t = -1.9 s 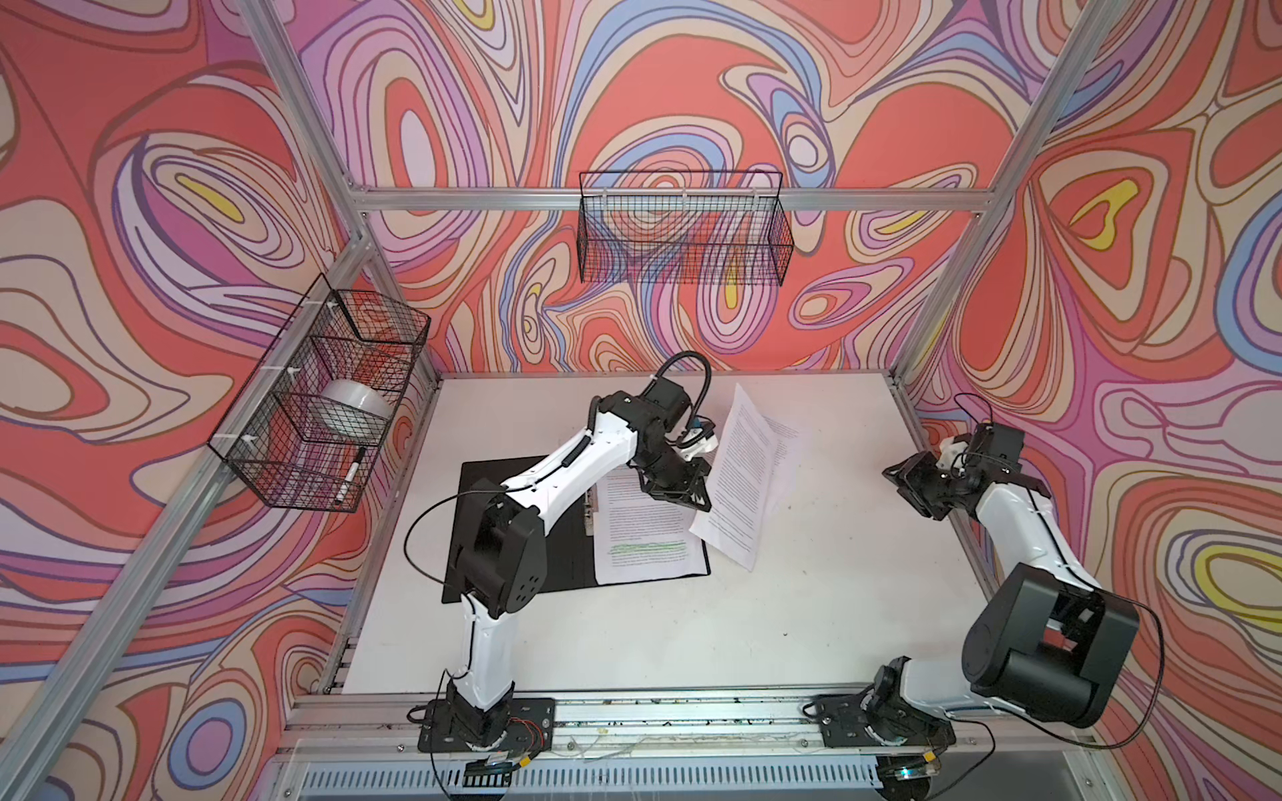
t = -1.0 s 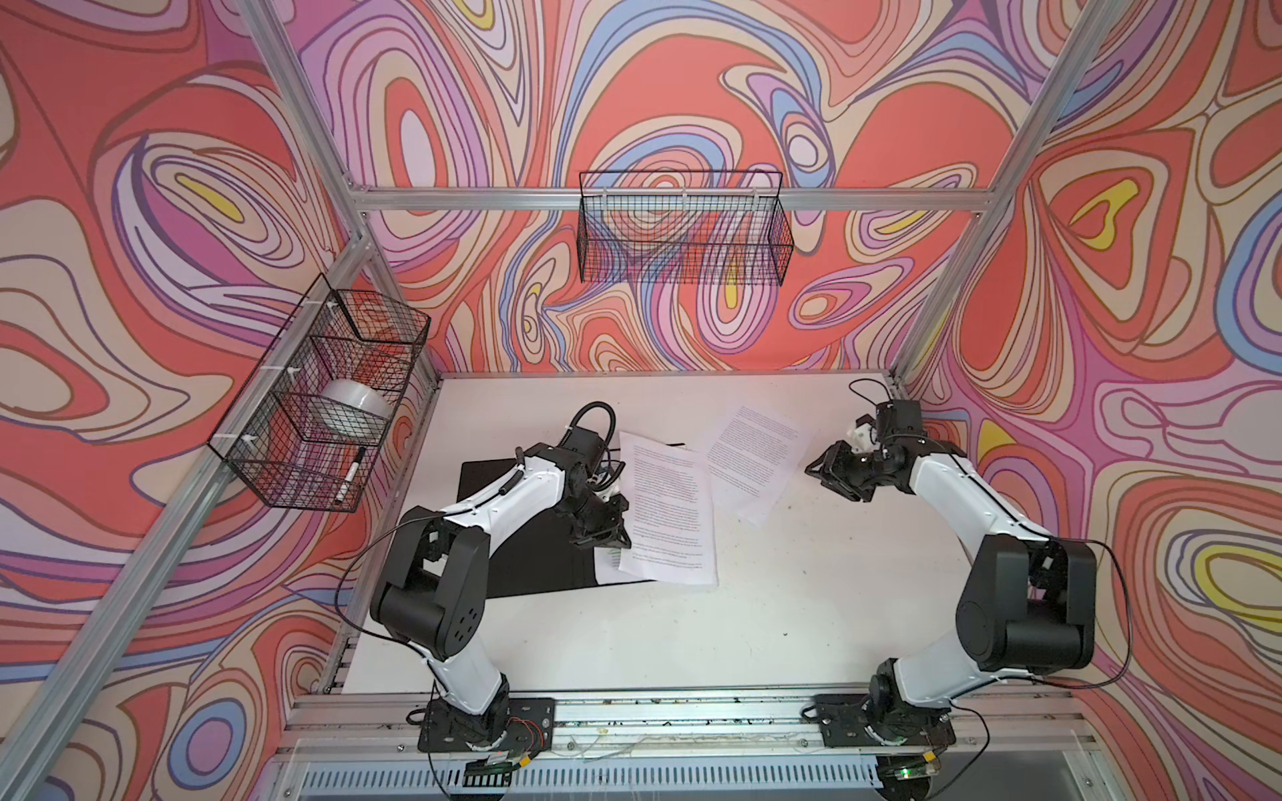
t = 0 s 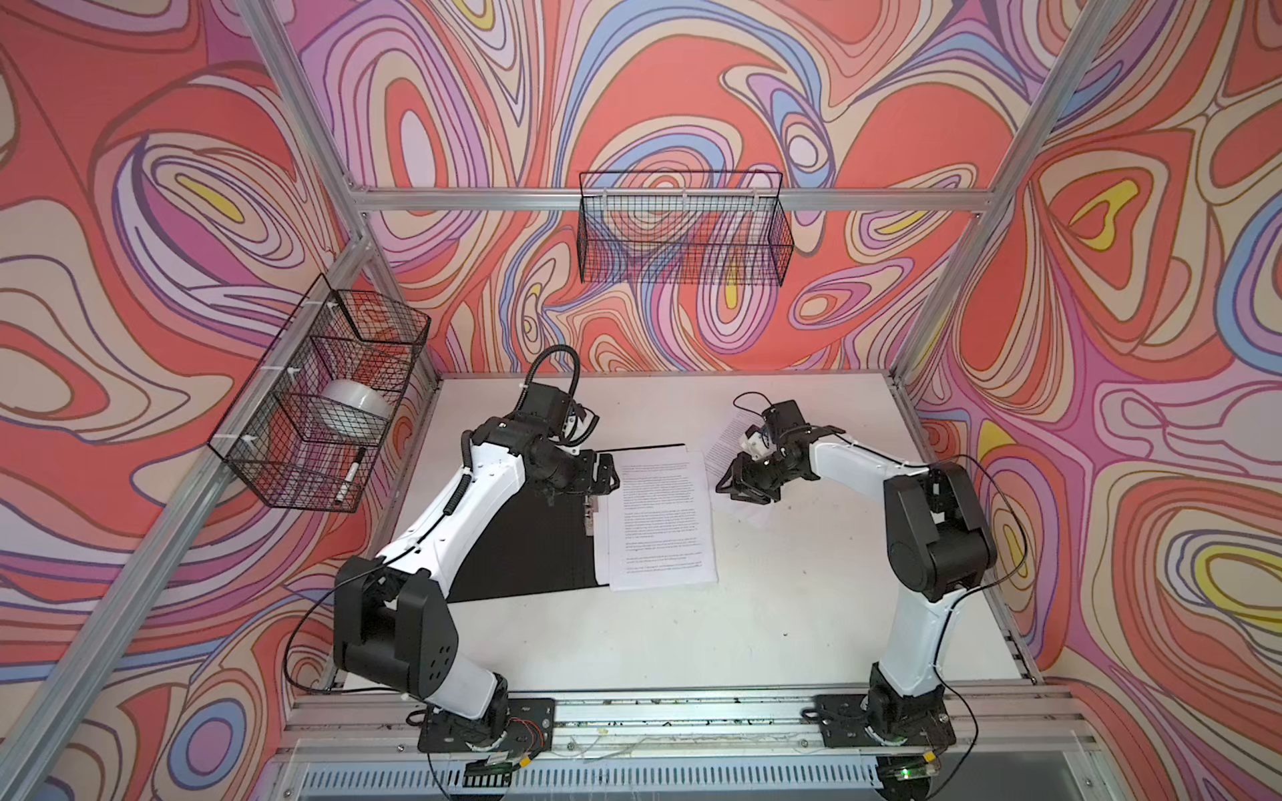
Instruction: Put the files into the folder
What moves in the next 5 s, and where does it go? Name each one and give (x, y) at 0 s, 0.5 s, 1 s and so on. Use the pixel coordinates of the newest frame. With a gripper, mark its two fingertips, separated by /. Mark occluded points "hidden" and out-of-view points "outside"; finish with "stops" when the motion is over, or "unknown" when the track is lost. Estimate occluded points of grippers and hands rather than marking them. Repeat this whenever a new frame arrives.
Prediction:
robot's left gripper: (571, 486)/(616, 484) (550, 504)/(594, 494) (564, 518)/(603, 504) (573, 518)/(610, 502) (574, 517)/(610, 501) (574, 517)/(610, 501) (574, 516)/(610, 500) (575, 515)/(611, 499) (574, 515)/(611, 499) (570, 508)/(608, 495) (565, 440)/(607, 438)
robot's right gripper: (716, 490)/(731, 497) (702, 504)/(717, 510) (699, 513)/(714, 519) (700, 513)/(713, 518) (701, 514)/(709, 517) (700, 509)/(705, 510) (698, 508)/(700, 509) (695, 503)/(696, 504) (694, 507)/(697, 508) (697, 504)/(703, 506) (725, 481)/(734, 484)

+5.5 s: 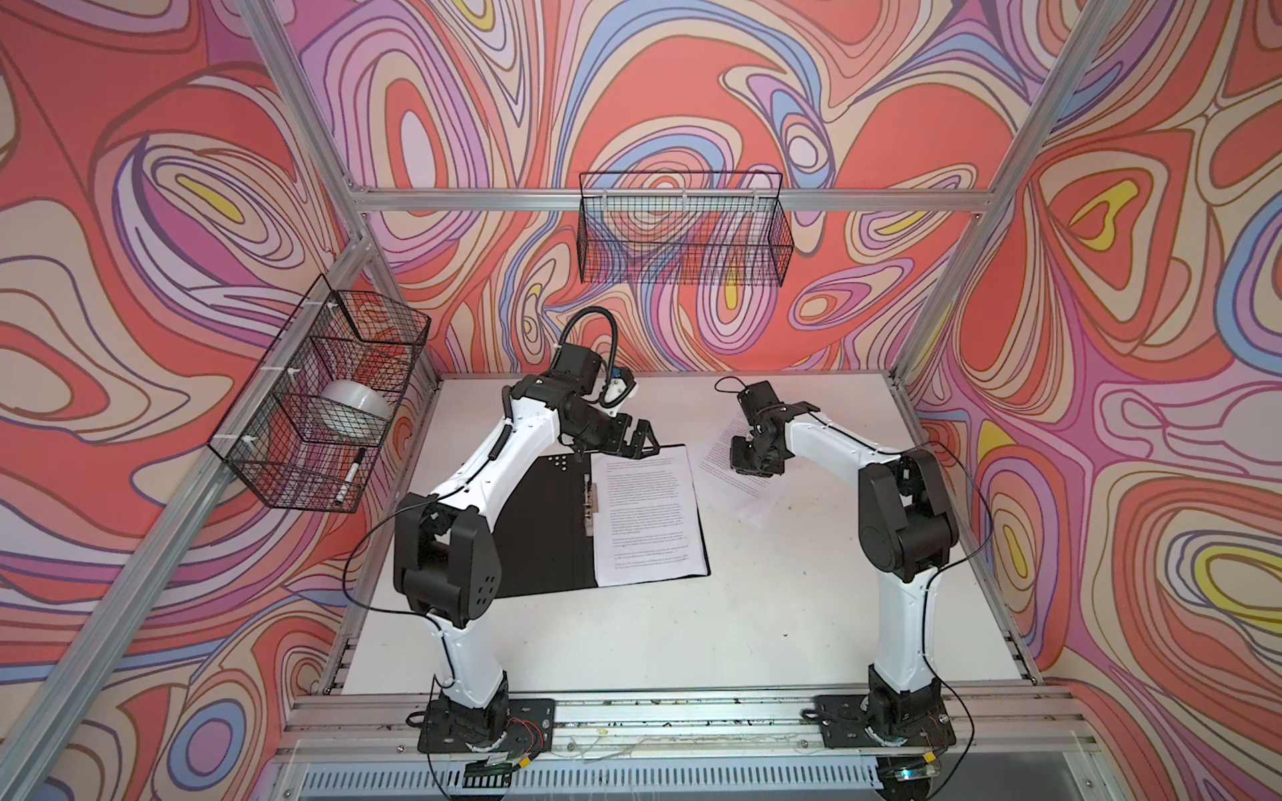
robot's left gripper: (617, 444)/(657, 450) (693, 453)/(731, 464) (702, 451)/(741, 467) (696, 446)/(734, 463) (697, 450)/(735, 467) (701, 453)/(739, 468) (715, 462)/(753, 475) (712, 450)/(751, 465) (712, 450)/(751, 464) (714, 458)/(752, 470) (716, 467)/(754, 478)
robot's right gripper: (739, 469)/(749, 470) (779, 470)/(790, 474) (788, 476)/(799, 481) (788, 481)/(799, 486) (788, 482)/(799, 487) (788, 484)/(800, 489) (789, 482)/(804, 489) (820, 474)/(836, 486) (817, 478)/(832, 490) (810, 484)/(824, 496) (800, 481)/(812, 494)

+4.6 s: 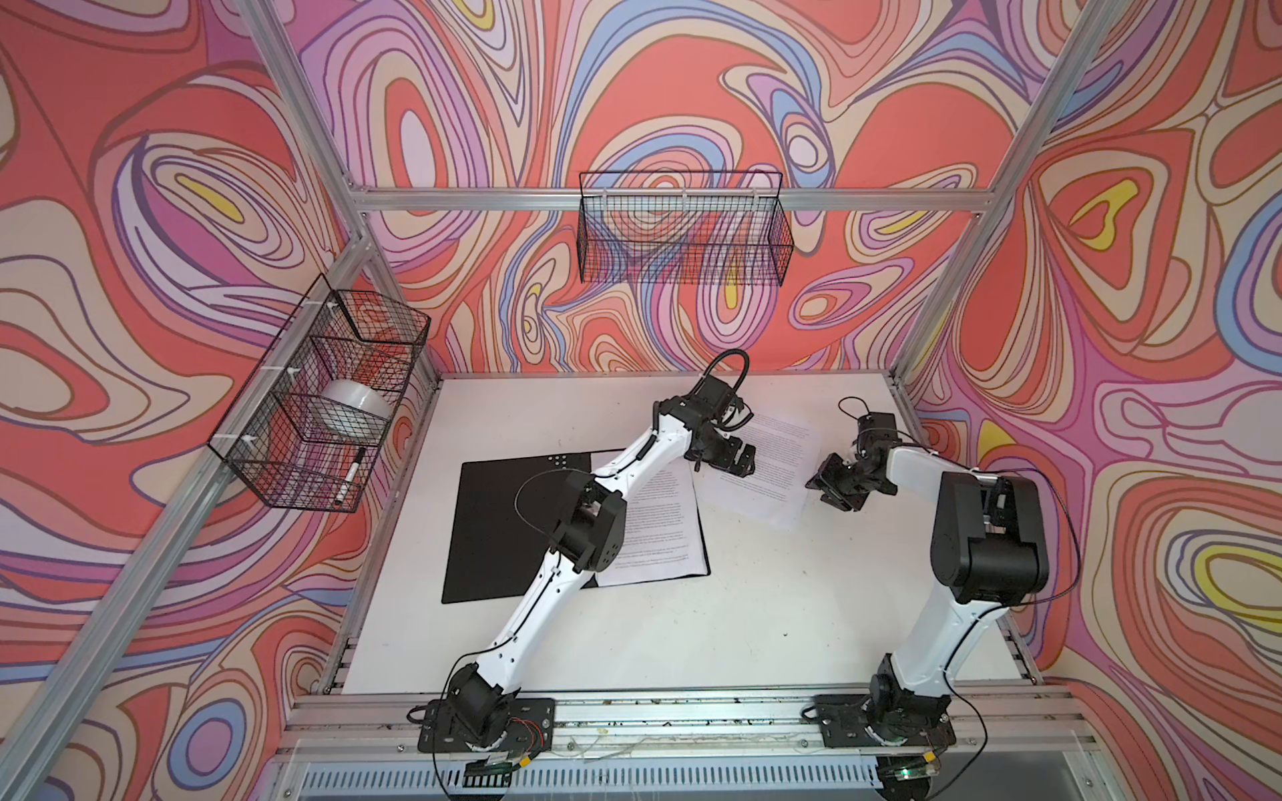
printed paper sheet: (763, 471) (763, 471) (765, 473) (767, 475) (767, 475) (767, 475) (766, 473) (757, 445) (701, 439) (674, 480) (660, 510)
robot's left gripper: (714, 459)/(753, 471) (717, 467)/(756, 478) (719, 467)/(756, 477) (719, 468)/(756, 478) (719, 468)/(756, 478) (720, 469)/(757, 479) (715, 458)/(753, 467) (612, 326)/(655, 325) (557, 361)/(597, 349) (520, 371)/(559, 353) (523, 374)/(562, 355)
robot's right gripper: (808, 485)/(822, 498) (798, 480)/(809, 493) (791, 482)/(800, 494) (795, 489)/(802, 500) (794, 487)/(800, 498) (794, 497)/(796, 502) (795, 492)/(796, 493) (787, 432)/(787, 433) (696, 413)/(696, 413) (678, 471)/(678, 472) (685, 498)/(685, 498)

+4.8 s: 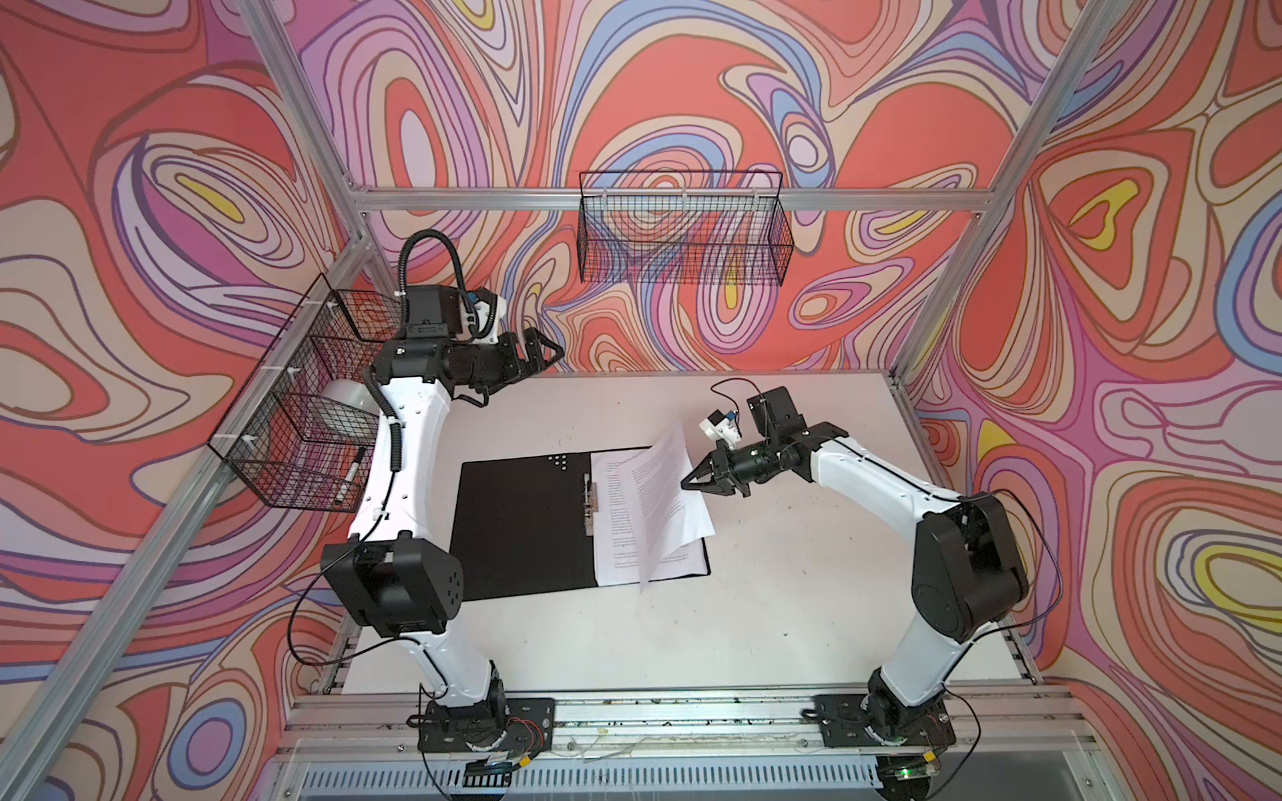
robot's left gripper: (522, 372)/(561, 353) (524, 375)/(562, 355) (527, 381)/(564, 361) (529, 384)/(566, 363) (531, 385)/(566, 364) (531, 386)/(567, 364) (533, 386)/(568, 364) (533, 387)/(568, 365) (534, 387)/(568, 365) (534, 397)/(570, 377) (533, 442)/(571, 424)
robot's right gripper: (682, 485)/(683, 486) (687, 506)/(688, 506) (688, 509)/(688, 509) (687, 511)/(687, 511) (686, 513)/(687, 514) (686, 517)/(686, 518) (686, 521)/(686, 522) (687, 516)/(695, 521) (696, 516)/(706, 520) (709, 521)/(716, 523) (685, 558)/(692, 557)

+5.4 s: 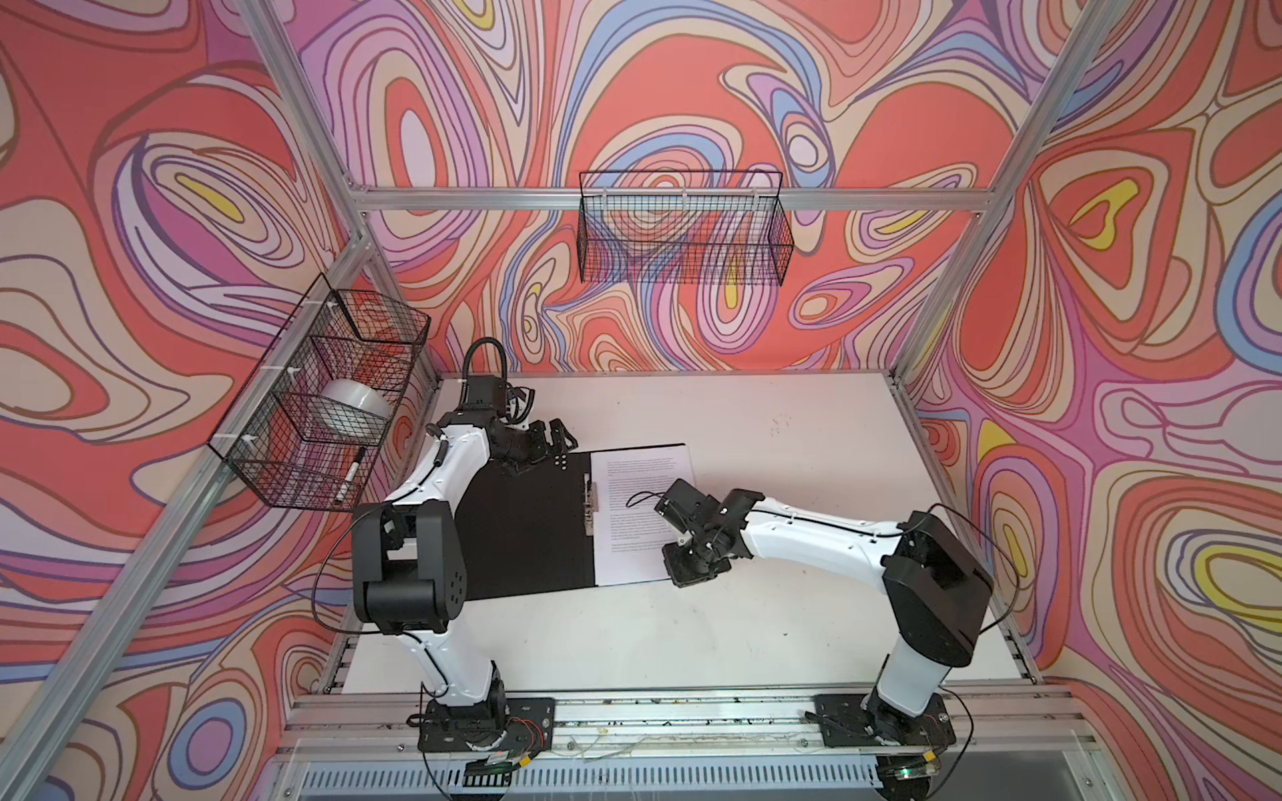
robot's left gripper: (537, 463)/(575, 445) (544, 468)/(581, 451) (545, 472)/(582, 454) (546, 472)/(583, 454) (547, 463)/(585, 449) (549, 468)/(588, 457) (550, 472)/(589, 461) stops
robot's right gripper: (676, 578)/(682, 576) (677, 586)/(684, 583) (676, 584)/(683, 582) (675, 584)/(682, 581) (681, 522)/(691, 519) (696, 444)/(705, 444) (696, 444)/(704, 445) (685, 452)/(693, 455) stops

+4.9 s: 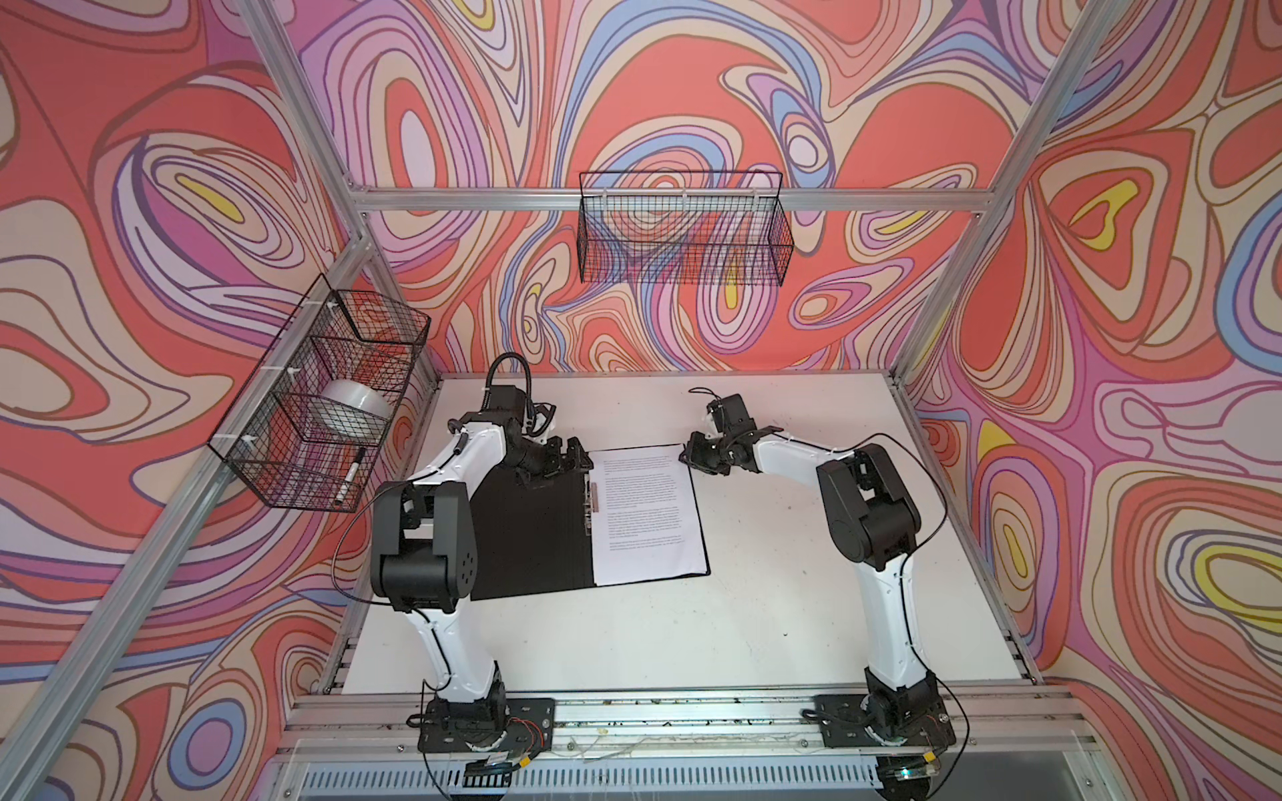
robot's left gripper: (553, 481)/(591, 467) (559, 479)/(596, 468) (574, 484)/(606, 471) (586, 478)/(616, 464) (591, 475)/(619, 459) (603, 476)/(629, 461) (559, 451)/(591, 436) (549, 468)/(582, 451) (544, 465)/(579, 450) (539, 465)/(576, 453) (533, 484)/(572, 469)
robot's right gripper: (681, 457)/(688, 460) (690, 411)/(698, 413) (715, 435)/(723, 438) (721, 434)/(729, 436) (722, 433)/(730, 435) (722, 432)/(730, 434) (724, 426)/(732, 429) (700, 397)/(734, 404) (674, 405)/(697, 417) (698, 413)/(739, 413) (742, 425)/(784, 427)

